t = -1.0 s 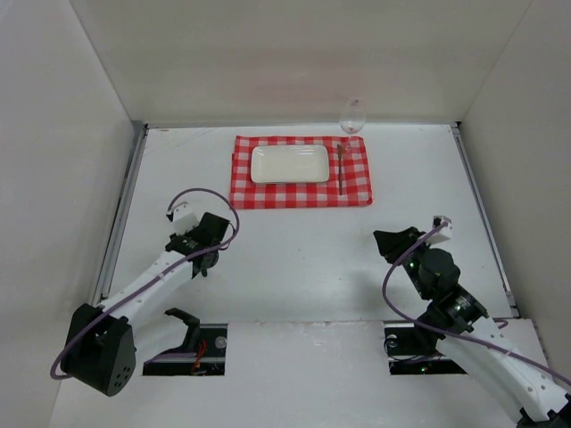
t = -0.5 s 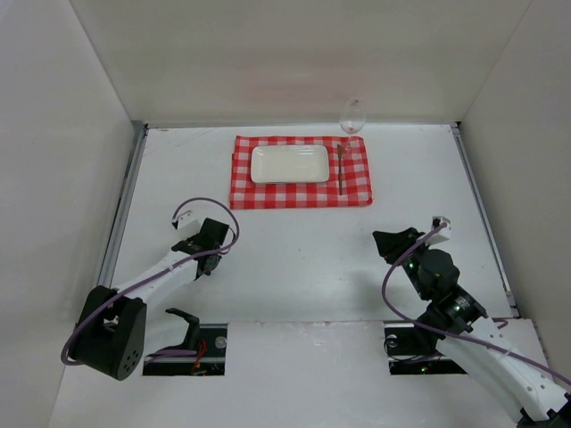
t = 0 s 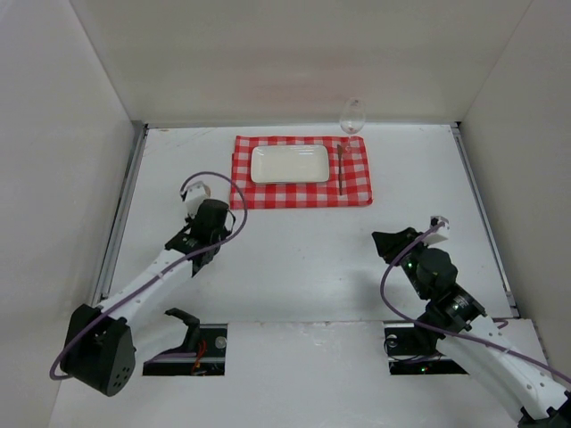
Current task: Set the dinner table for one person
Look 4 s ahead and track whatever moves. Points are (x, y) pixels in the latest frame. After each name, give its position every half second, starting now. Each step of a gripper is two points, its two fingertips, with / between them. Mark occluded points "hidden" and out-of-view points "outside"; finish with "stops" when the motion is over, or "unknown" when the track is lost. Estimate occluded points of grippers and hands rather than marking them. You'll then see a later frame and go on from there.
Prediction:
gold spoon with dark handle: (211, 211) (244, 164) (246, 165) (245, 168) stops
robot's left gripper: (217, 227)/(219, 226) (244, 176)/(246, 176) (248, 175)/(250, 175) (246, 181)/(248, 181) (243, 180)/(246, 180) (240, 180)/(246, 179) (204, 184)/(232, 172) (191, 250)/(215, 231) (195, 269)/(219, 249)
robot's right gripper: (373, 232)/(378, 234) (374, 232)/(378, 234) (373, 233)/(378, 235) (373, 233)/(377, 235) (373, 233)/(377, 235) (373, 233)/(377, 235) (371, 233)/(378, 236) (353, 239)/(369, 244) (350, 237)/(367, 242)

